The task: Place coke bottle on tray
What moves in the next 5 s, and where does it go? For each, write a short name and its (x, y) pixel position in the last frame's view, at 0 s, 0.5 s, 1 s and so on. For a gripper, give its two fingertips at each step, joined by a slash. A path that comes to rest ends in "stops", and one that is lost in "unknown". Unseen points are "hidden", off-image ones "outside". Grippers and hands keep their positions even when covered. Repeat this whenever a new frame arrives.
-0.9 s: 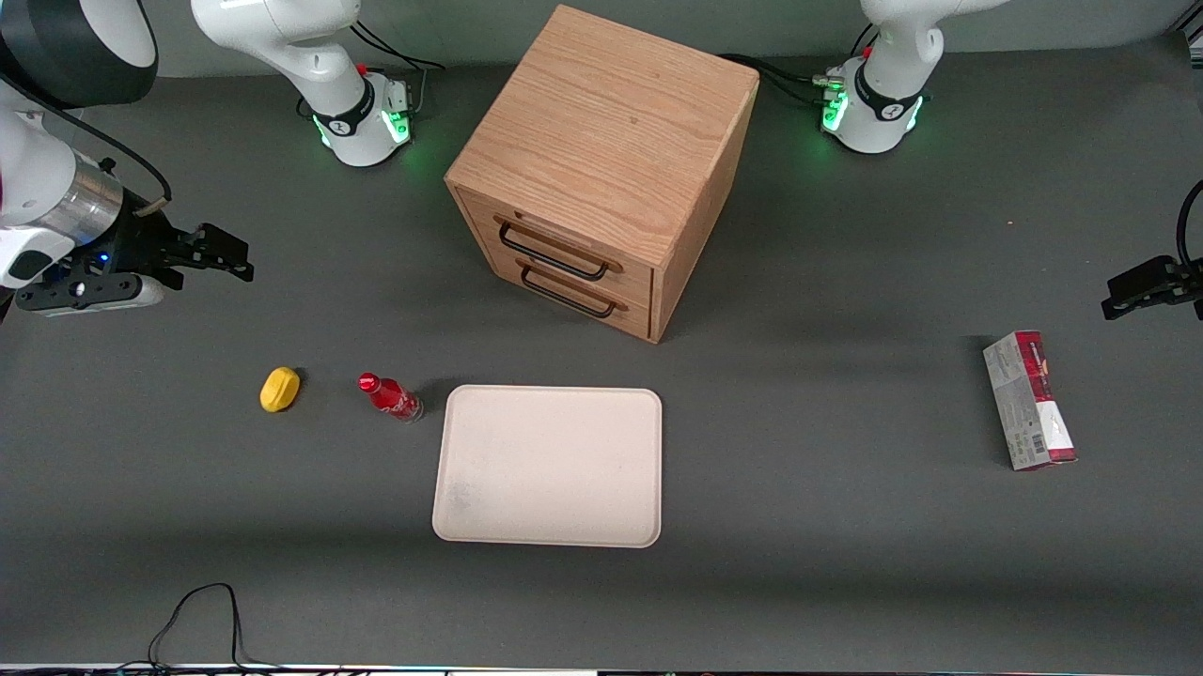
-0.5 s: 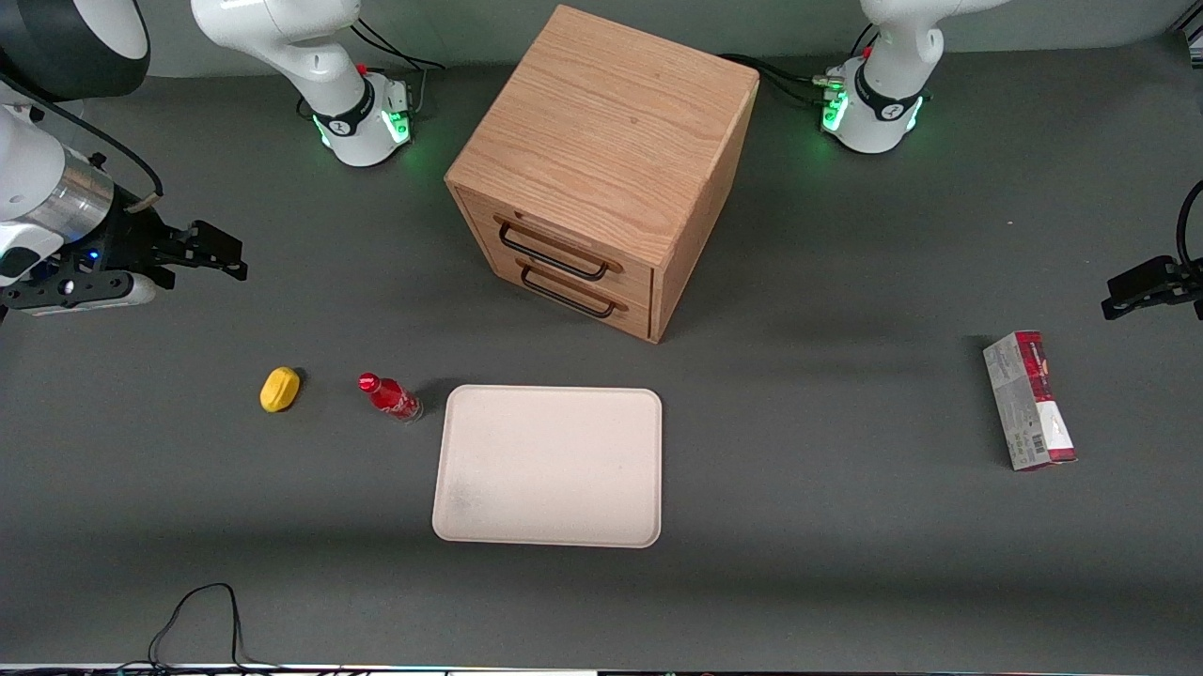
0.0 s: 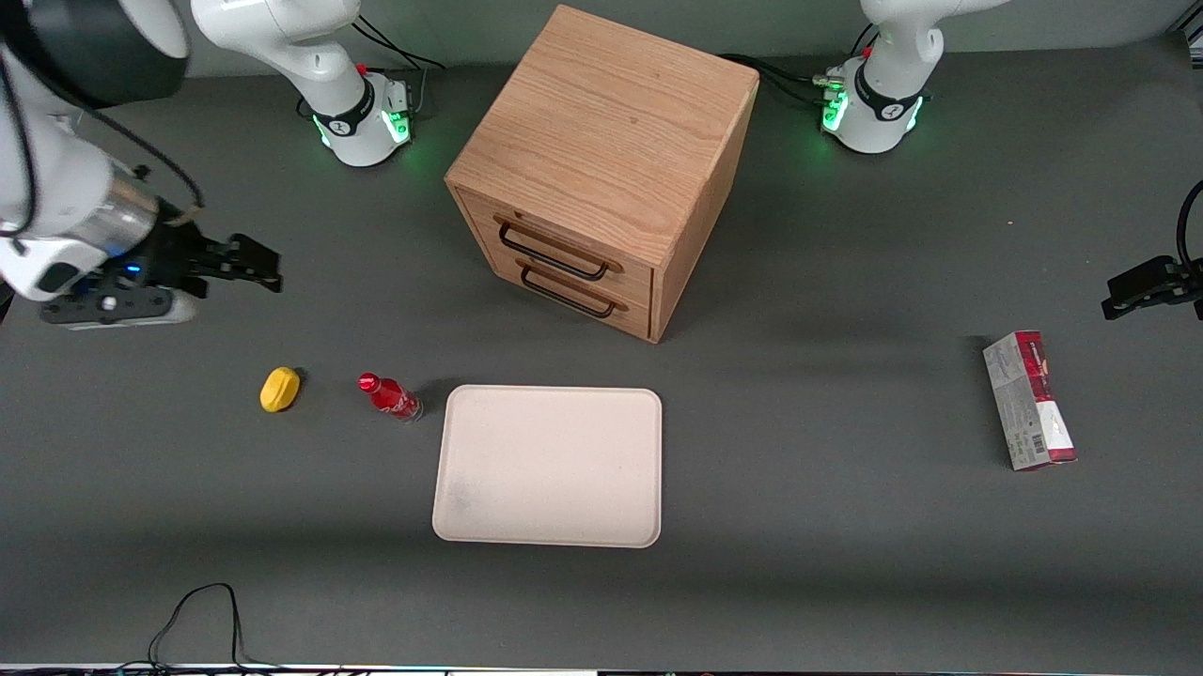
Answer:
red coke bottle: (391, 396) (391, 396) (391, 396) (391, 396) (391, 396) (391, 396) (391, 396) (374, 386) (306, 342) (382, 410) (460, 478)
gripper: (210, 291)/(278, 285) (250, 285)/(319, 280) (281, 327)/(345, 323) (333, 394)/(389, 393) (343, 391)/(396, 390) (349, 382)/(398, 381) (367, 382)/(387, 382) (356, 377)/(375, 377) (264, 315)/(287, 314) (344, 400)/(366, 402) (436, 463)/(454, 467)

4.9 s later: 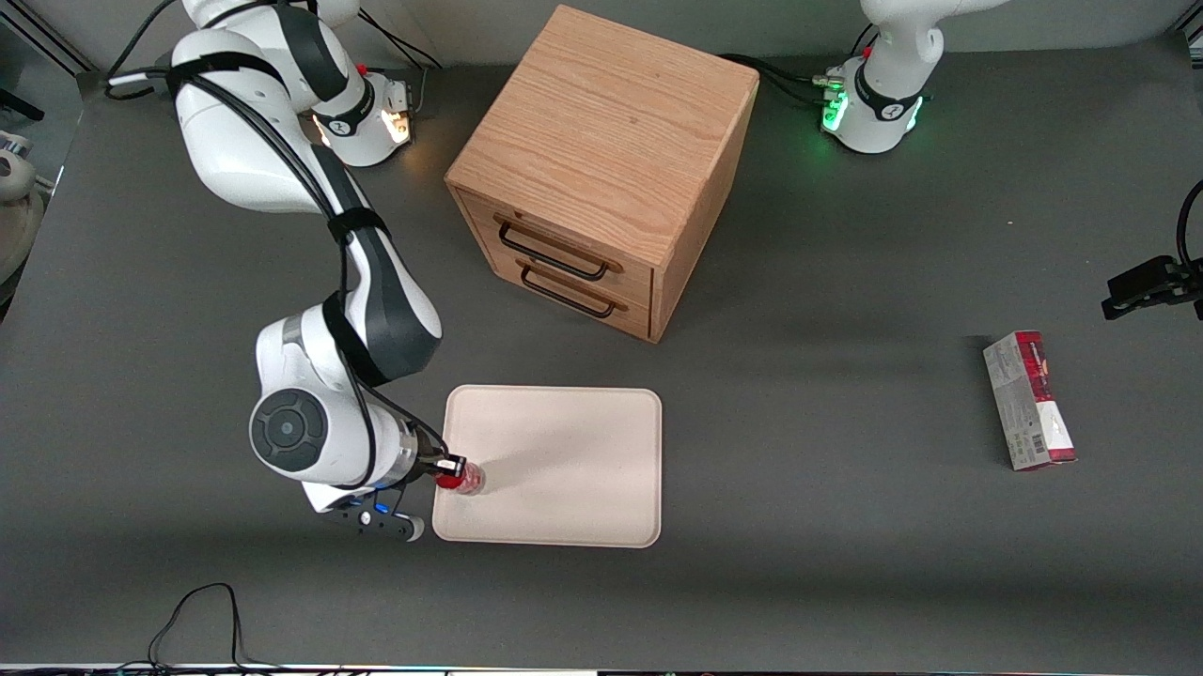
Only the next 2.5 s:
gripper: (432, 458)/(450, 462) (433, 467)/(451, 472) (425, 466)/(455, 473) (399, 446)/(456, 459) (247, 339)/(314, 337) (188, 245)/(252, 239)

